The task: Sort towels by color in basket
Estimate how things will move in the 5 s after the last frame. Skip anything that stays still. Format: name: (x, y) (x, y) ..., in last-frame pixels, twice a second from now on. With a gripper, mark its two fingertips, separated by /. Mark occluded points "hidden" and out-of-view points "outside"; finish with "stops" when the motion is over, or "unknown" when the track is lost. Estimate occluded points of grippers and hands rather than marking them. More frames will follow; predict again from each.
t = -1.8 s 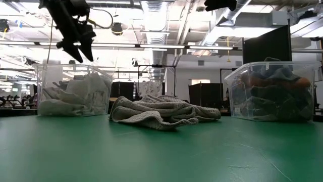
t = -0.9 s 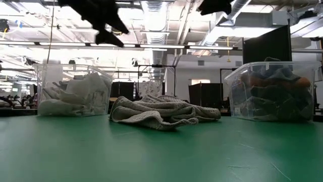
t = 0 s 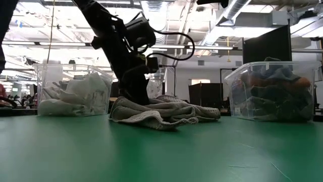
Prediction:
grey waffle-knit towel: (161, 112) (159, 100) (142, 24) (92, 46) (74, 68) (78, 74) (84, 77) (86, 77) (83, 80) (80, 81) (78, 80)
clear bin of white towels: (74, 90) (74, 90) (74, 90) (74, 90) (74, 90) (76, 90) (81, 90) (83, 90) (80, 90) (77, 90) (76, 90)
robot's left gripper: (147, 108)/(150, 106) (153, 74)/(153, 73) outside (90, 12)/(91, 12) (94, 54)/(95, 53) (92, 77)/(93, 77) (105, 89)/(106, 88) (106, 74)/(107, 74) (93, 103)/(93, 102) (85, 104)/(86, 103) (91, 97)/(95, 93)
robot's right gripper: outside/(197, 3) outside/(197, 4) outside/(197, 4) outside/(197, 4) outside outside stops

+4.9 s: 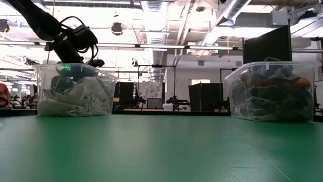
grey waffle-knit towel: (79, 81) (77, 77) (75, 72) (74, 69) (74, 69) (74, 69) (74, 69) (73, 70) (73, 73) (74, 73) (74, 80)
robot's left gripper: (90, 99)/(93, 97) (92, 77)/(100, 68) (92, 55)/(98, 45) (94, 52)/(104, 42) (93, 53)/(103, 42) (92, 52)/(101, 45) (95, 50)/(98, 46) (98, 47)/(98, 47) (96, 47)/(96, 47) (104, 57)/(104, 57) (97, 88)/(97, 88)
robot's right gripper: outside outside outside outside (155, 13)/(159, 18) (113, 23)/(120, 30) (88, 26)/(97, 32) (84, 26)/(93, 32) (84, 33)/(93, 39) (115, 27)/(121, 33) outside/(143, 7)

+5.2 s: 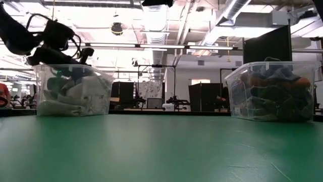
robot's left gripper: (99, 82)/(99, 82) (106, 53)/(106, 53) (100, 89)/(100, 89) (98, 66)/(98, 66) (101, 86)/(101, 86) (94, 51)/(94, 51) (102, 16)/(102, 16) (110, 31)/(110, 31) (93, 39)/(93, 39) (93, 45)/(93, 45) (92, 54)/(92, 54)
robot's right gripper: outside/(144, 5) (145, 0)/(149, 8) outside/(147, 2) outside/(150, 6) outside/(149, 4) (164, 3)/(168, 11) (196, 19)/(200, 27) (219, 29)/(221, 38) (242, 25)/(242, 29) (251, 37)/(251, 39) (250, 33)/(249, 34)

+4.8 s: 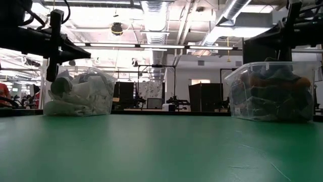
robot's left gripper: (92, 53)/(92, 53) (92, 52)/(92, 52) (92, 54)/(92, 54) (91, 59)/(91, 59) (88, 67)/(88, 67) stops
robot's right gripper: (249, 41)/(249, 42) (249, 32)/(249, 34) (251, 49)/(251, 49) (252, 56)/(252, 57) stops

